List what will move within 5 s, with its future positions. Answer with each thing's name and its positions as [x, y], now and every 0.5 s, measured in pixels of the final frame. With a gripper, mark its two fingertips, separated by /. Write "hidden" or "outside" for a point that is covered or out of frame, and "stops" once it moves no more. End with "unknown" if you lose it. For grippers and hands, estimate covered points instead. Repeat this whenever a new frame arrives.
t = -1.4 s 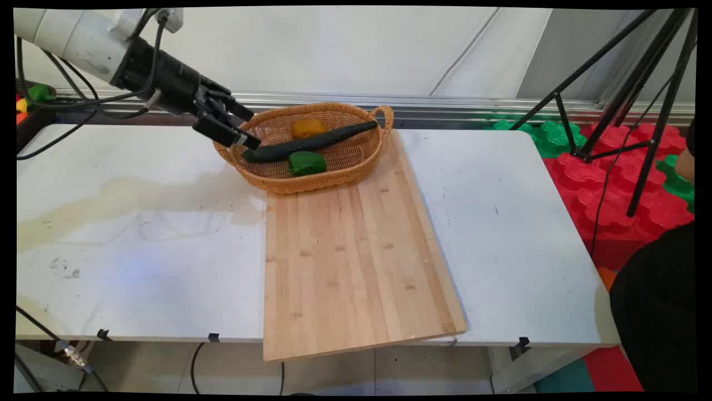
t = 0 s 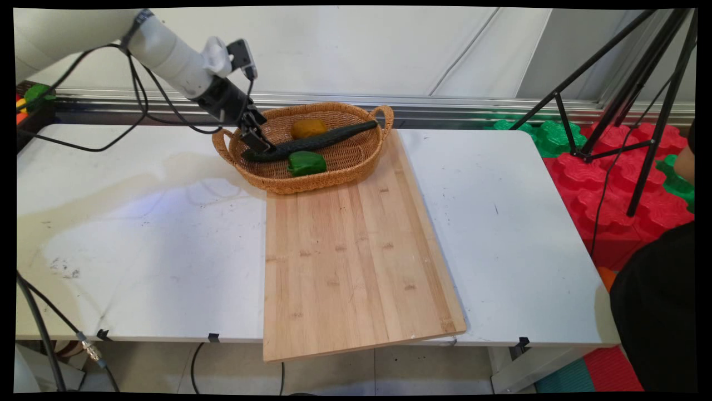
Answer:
long dark green cucumber: [310, 144] [310, 144] [311, 143] [313, 141] [315, 130] [311, 117] [314, 111] [322, 116] [337, 149] [353, 186] [363, 213]
robot gripper: [271, 150]/[265, 121] [277, 158]/[272, 131] [283, 163]/[278, 140] [285, 156]/[281, 144] [288, 146]/[285, 134] [283, 132]/[281, 120] [285, 135]/[285, 120] [290, 146]/[291, 131] [303, 179]/[303, 165] [321, 213]/[318, 199] [333, 236]/[329, 222]

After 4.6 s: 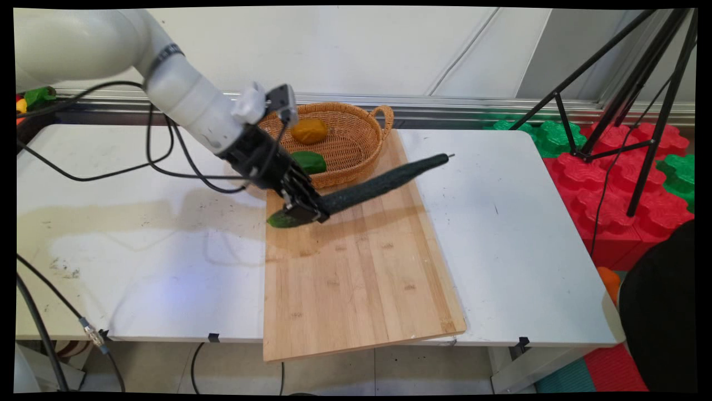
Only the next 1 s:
long dark green cucumber: [356, 194] [364, 217] [360, 229]
robot gripper: [325, 219]/[322, 206] [335, 239]/[330, 226] [334, 248]/[329, 234]

